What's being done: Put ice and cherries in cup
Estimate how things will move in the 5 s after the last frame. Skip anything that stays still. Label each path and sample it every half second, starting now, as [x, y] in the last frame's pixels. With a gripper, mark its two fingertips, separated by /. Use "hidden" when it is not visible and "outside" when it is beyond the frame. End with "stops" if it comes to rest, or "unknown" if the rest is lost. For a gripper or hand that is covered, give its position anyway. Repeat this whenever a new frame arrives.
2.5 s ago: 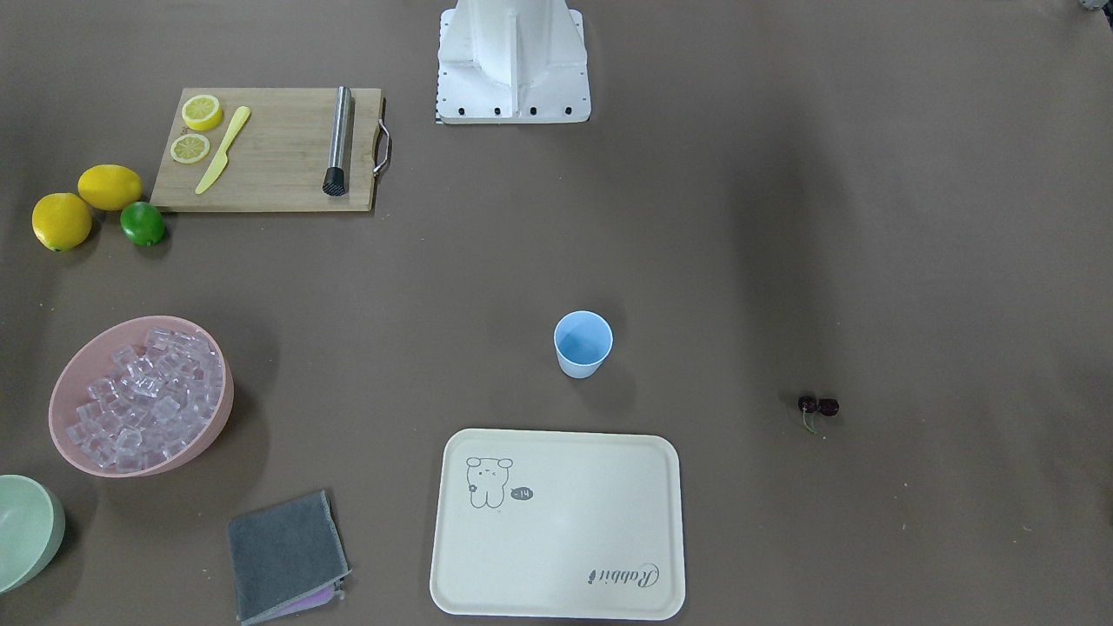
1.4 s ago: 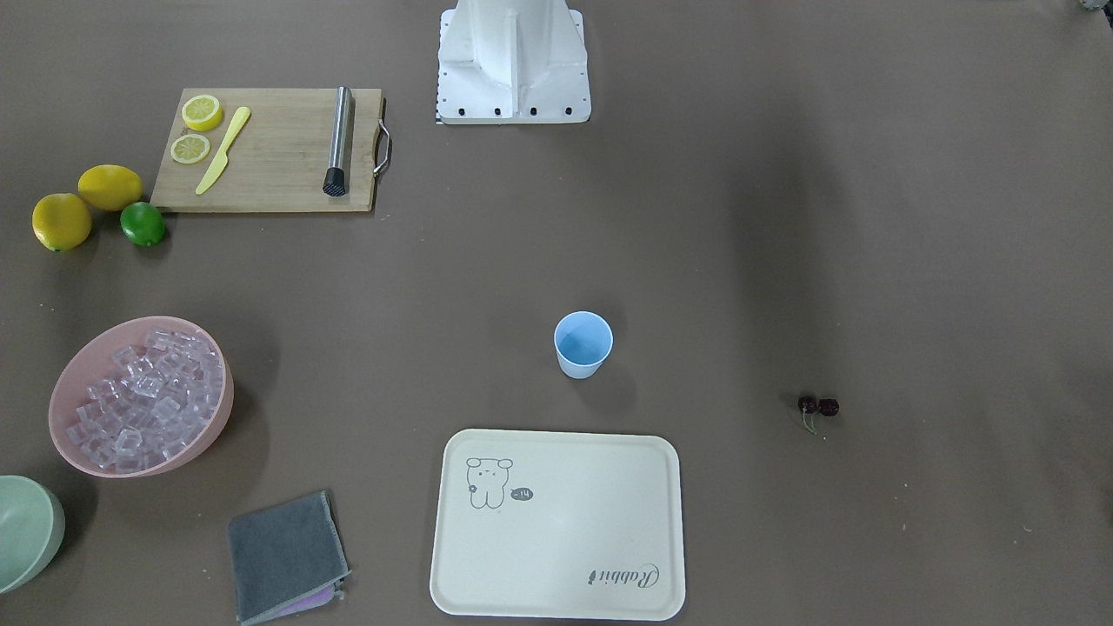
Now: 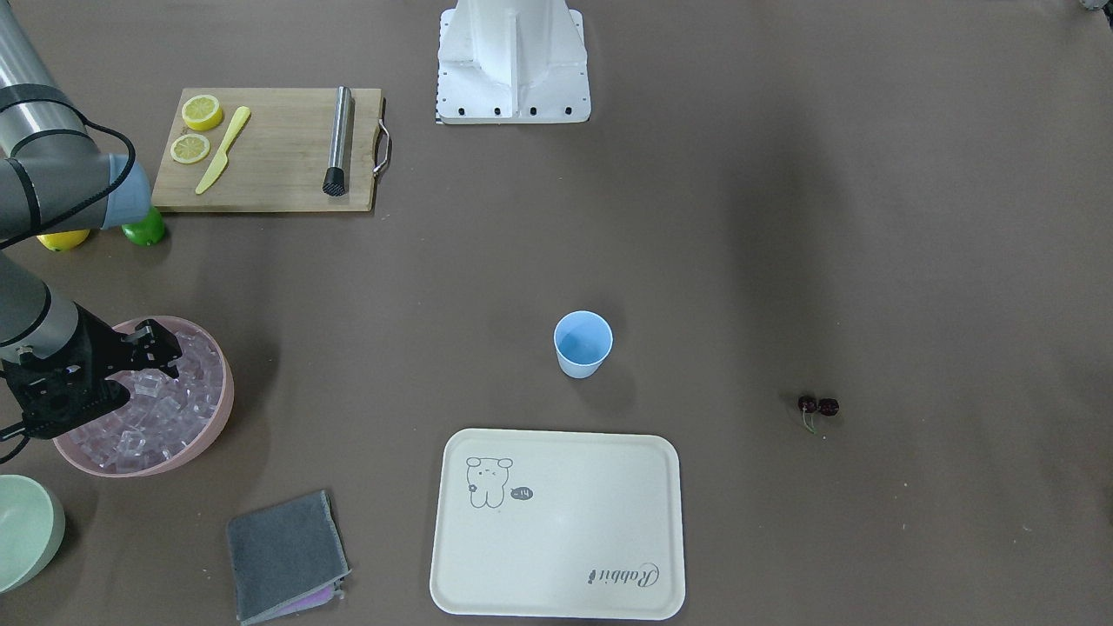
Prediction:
clear ice cube: [144, 384] hidden hidden hidden hidden hidden hidden hidden [581, 351] stops
robot's right gripper: [174, 371]/[111, 400] [167, 374]/[138, 386] [174, 384]/[151, 393] [282, 385]/[257, 391] [484, 359]/[461, 360] [579, 331]/[558, 330] [595, 331]/[569, 332] [542, 335]/[476, 339] [320, 357]/[244, 379] [210, 368]/[134, 404] [218, 399]/[149, 437]

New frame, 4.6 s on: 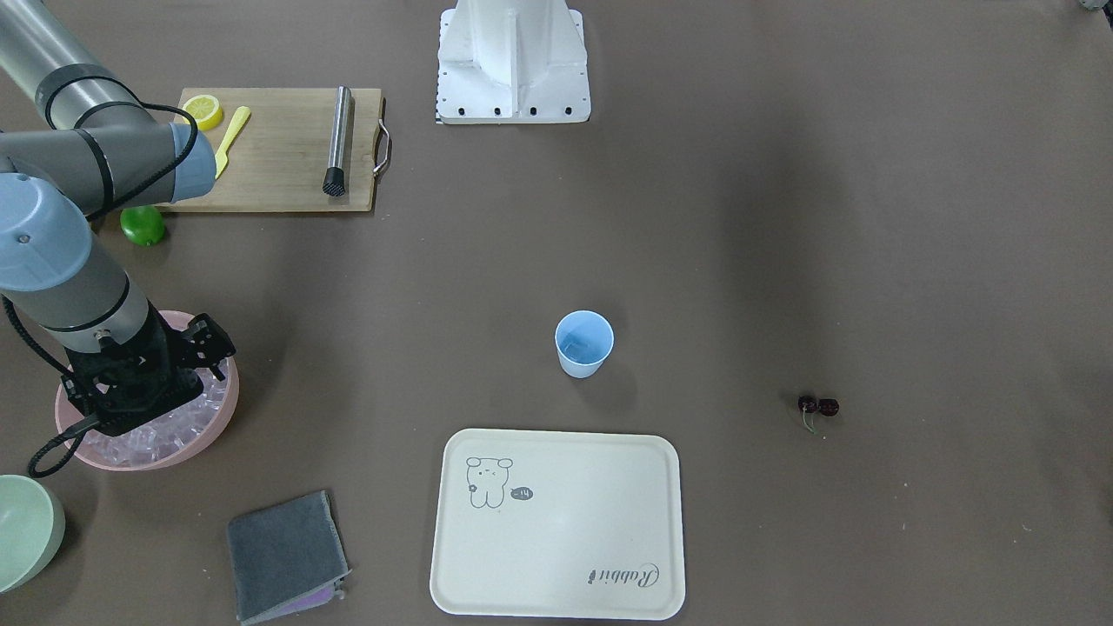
robot's right gripper: [216, 374]/[141, 411] [216, 404]/[152, 441] [205, 410]/[167, 433] [176, 410]/[157, 420] [245, 383]/[224, 391] [481, 342]/[462, 346] [590, 331]/[572, 332] [600, 332]/[580, 333] [554, 320]/[487, 330] [348, 327]/[270, 343] [166, 360]/[81, 365]

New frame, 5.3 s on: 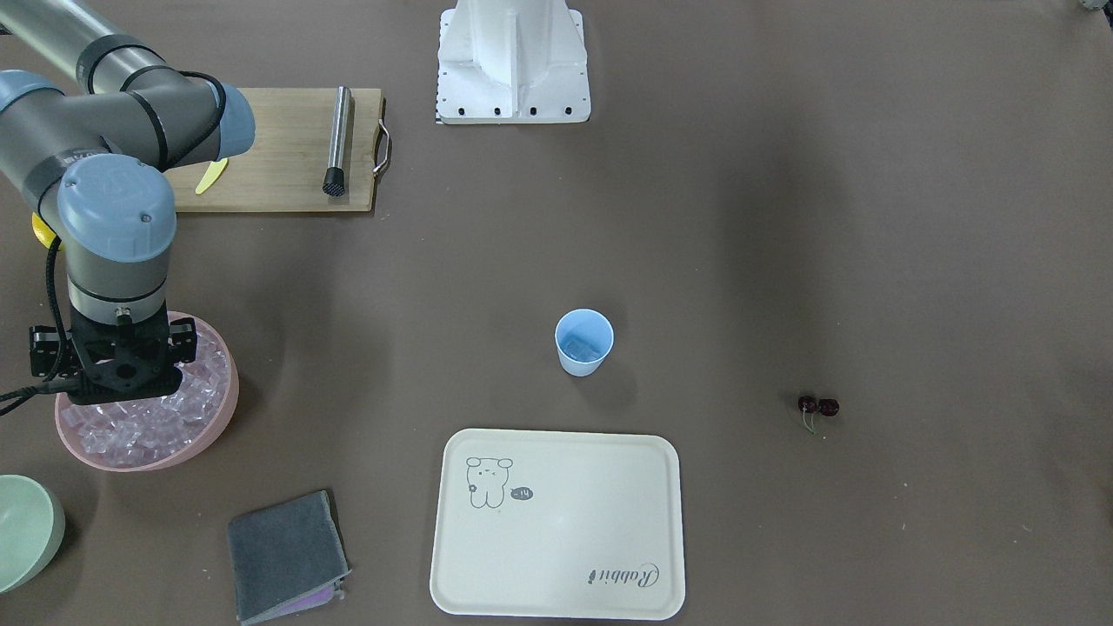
robot's right gripper: [158, 373]/[74, 382] [155, 401]/[76, 422] [164, 402]/[85, 427] [187, 402]/[122, 421] [193, 399]/[149, 411] [194, 394]/[153, 406] [178, 396]/[152, 404] [196, 391]/[167, 398] [377, 366]/[349, 368] [571, 333]/[546, 335] [604, 326]/[578, 329]

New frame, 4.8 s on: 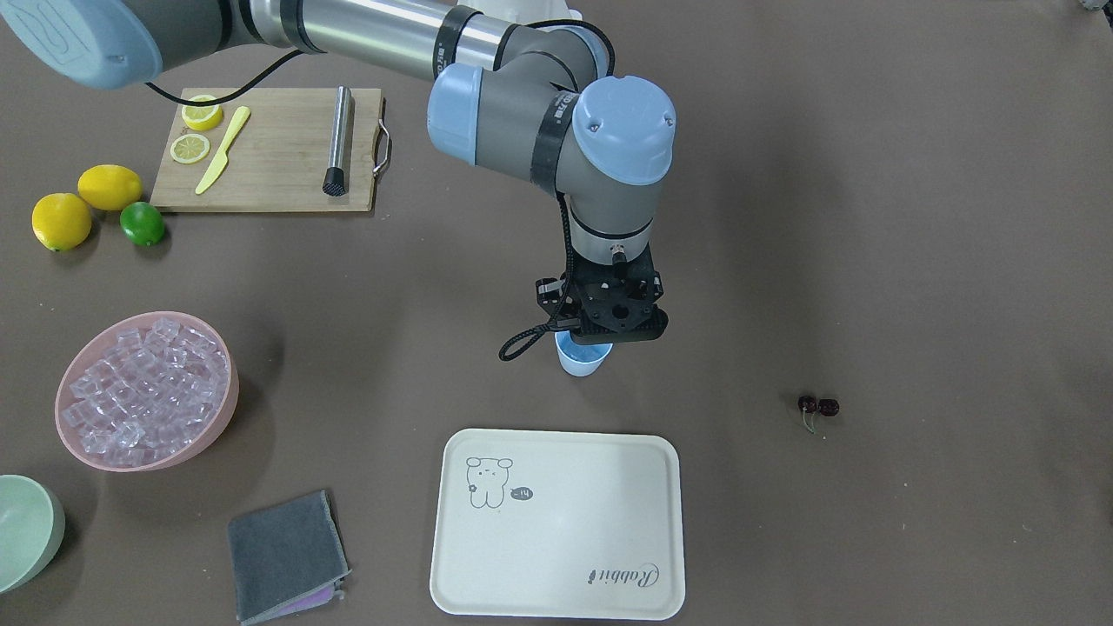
robot's left gripper: outside outside outside outside [1022, 285]/[953, 277] [897, 367]/[835, 357] [855, 416]/[793, 409] [850, 426]/[787, 421] [855, 427]/[793, 424] [851, 421]/[790, 418] [845, 414]/[788, 411]
robot's right gripper: [603, 326]/[579, 329] [601, 322]/[566, 326] [574, 319]/[505, 329] [345, 330]/[266, 349] [42, 322]/outside outside outside outside outside outside outside

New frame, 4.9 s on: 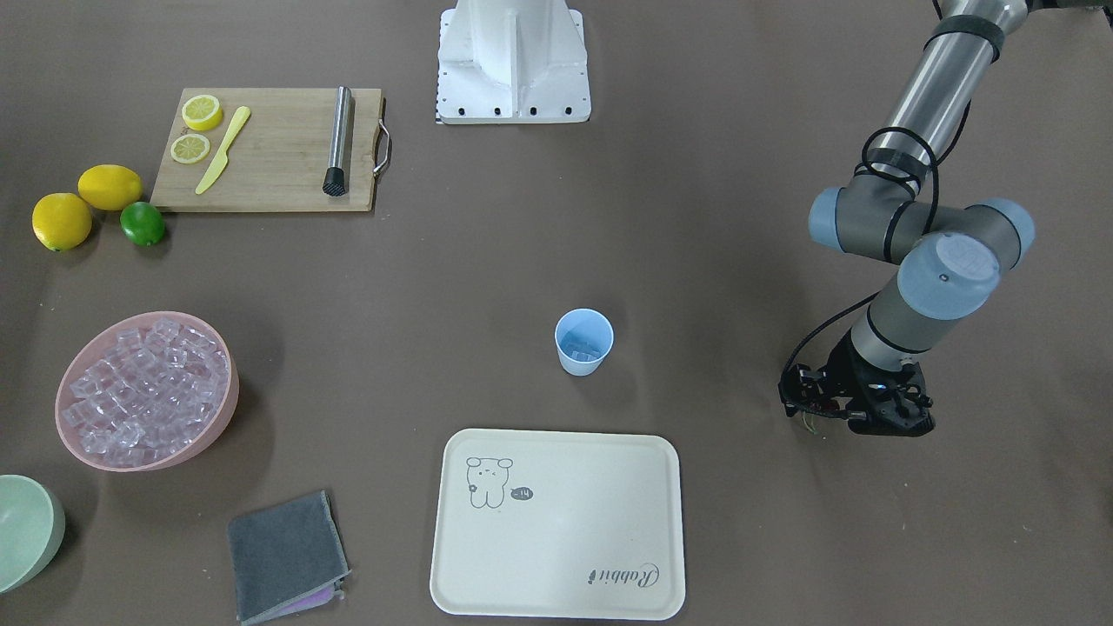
pair of dark cherries: [817, 407] hidden hidden hidden hidden hidden [586, 341] stops
robot's left gripper: [844, 415]/[787, 412] [841, 411]/[792, 408] [820, 418]/[796, 416] [767, 410]/[744, 409] [623, 348]/[602, 349] [592, 331]/[571, 331] [655, 332]/[595, 336] [913, 327]/[850, 331] outside outside outside

